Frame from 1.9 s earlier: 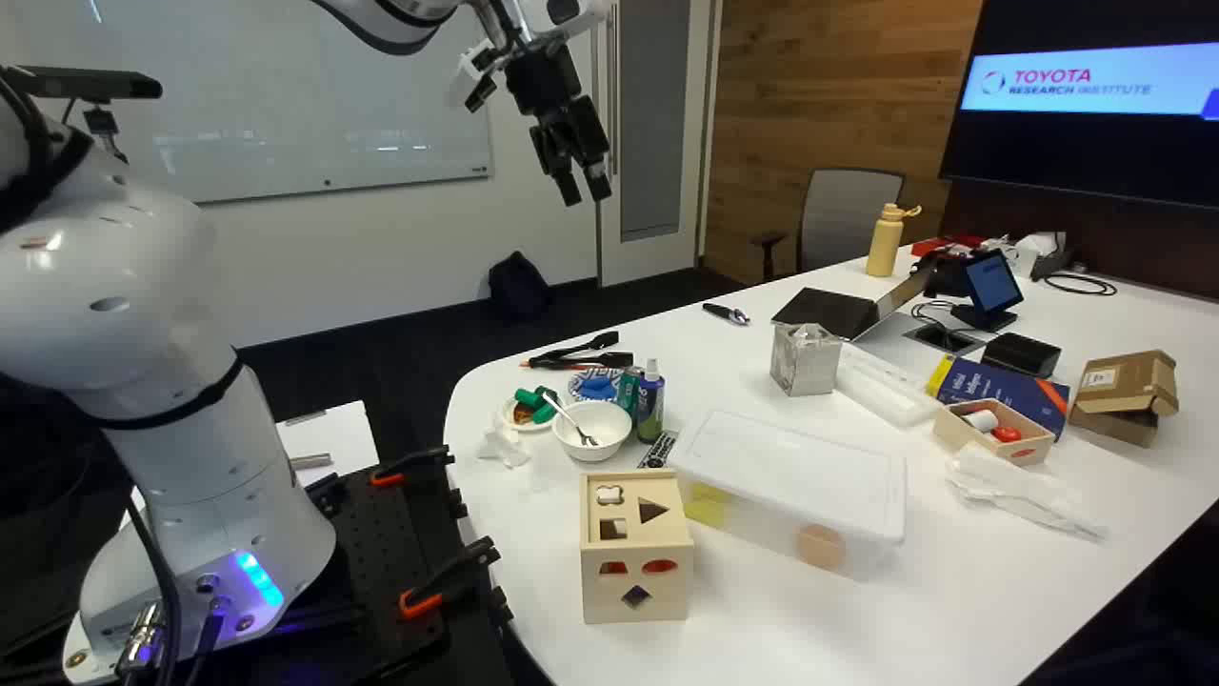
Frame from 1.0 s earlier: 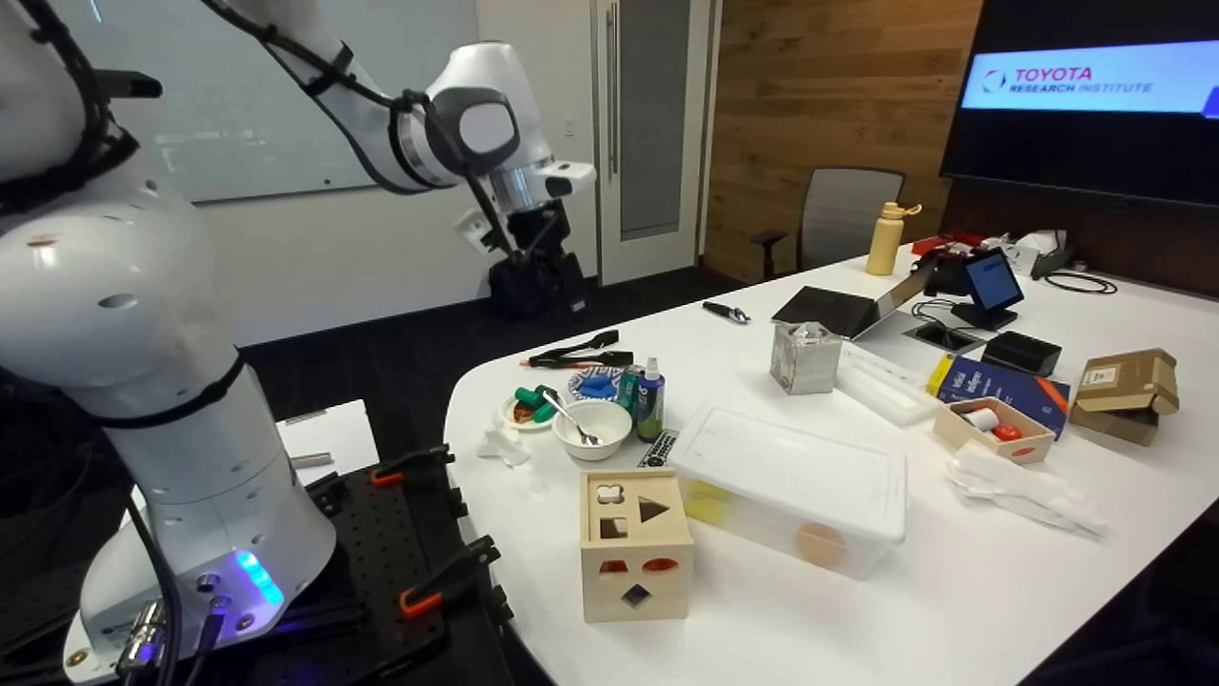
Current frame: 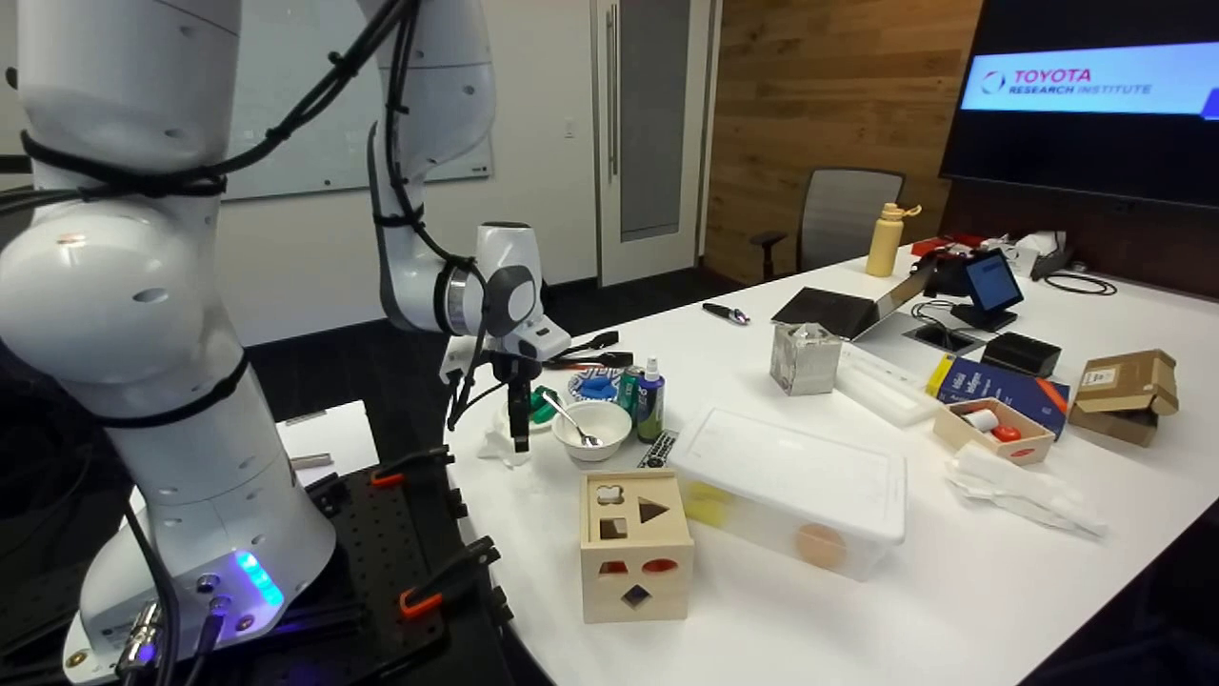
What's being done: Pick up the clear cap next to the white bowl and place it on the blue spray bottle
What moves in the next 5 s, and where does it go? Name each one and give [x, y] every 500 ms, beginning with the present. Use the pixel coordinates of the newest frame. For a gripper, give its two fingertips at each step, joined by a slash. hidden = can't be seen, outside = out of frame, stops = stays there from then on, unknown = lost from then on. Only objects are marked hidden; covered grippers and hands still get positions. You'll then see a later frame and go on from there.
clear plastic cap: [533, 480] [533, 480] [533, 480] [533, 480] [587, 423] [644, 362] [650, 357] [653, 356] [655, 354] [651, 349] [648, 346]
gripper: [524, 448]/[523, 418] [525, 480]/[525, 449] [530, 490]/[531, 473] [533, 485]/[534, 477] [563, 450]/[562, 444] [644, 366]/[639, 361] [659, 352]/[652, 348] [658, 354]/[652, 349] [657, 355]/[650, 350] [653, 352]/[646, 348] [649, 344]/[642, 340]

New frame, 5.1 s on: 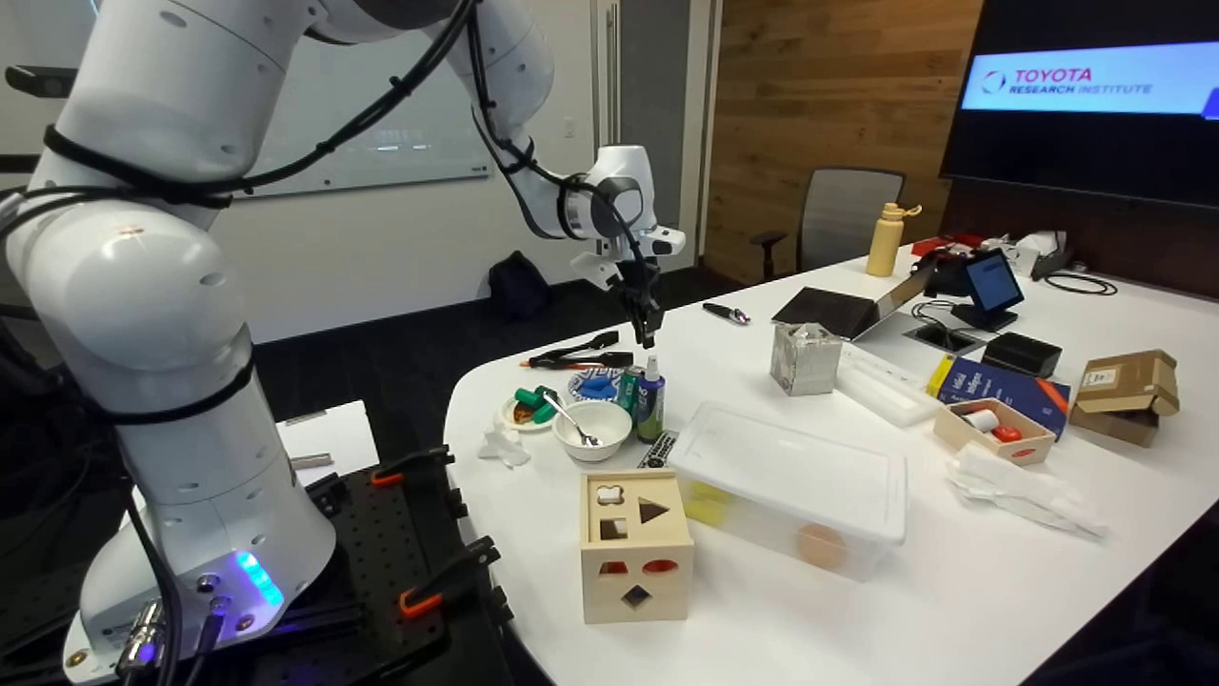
gripper: [649, 346]/[643, 342] [653, 358]/[647, 353] [653, 360]/[647, 355] [654, 359]/[648, 355] [658, 359]/[652, 354] [659, 366]/[653, 361] [656, 365]/[650, 360] [654, 366]/[648, 361] [652, 366]/[647, 360] [648, 376]/[640, 367] [650, 386]/[631, 367]

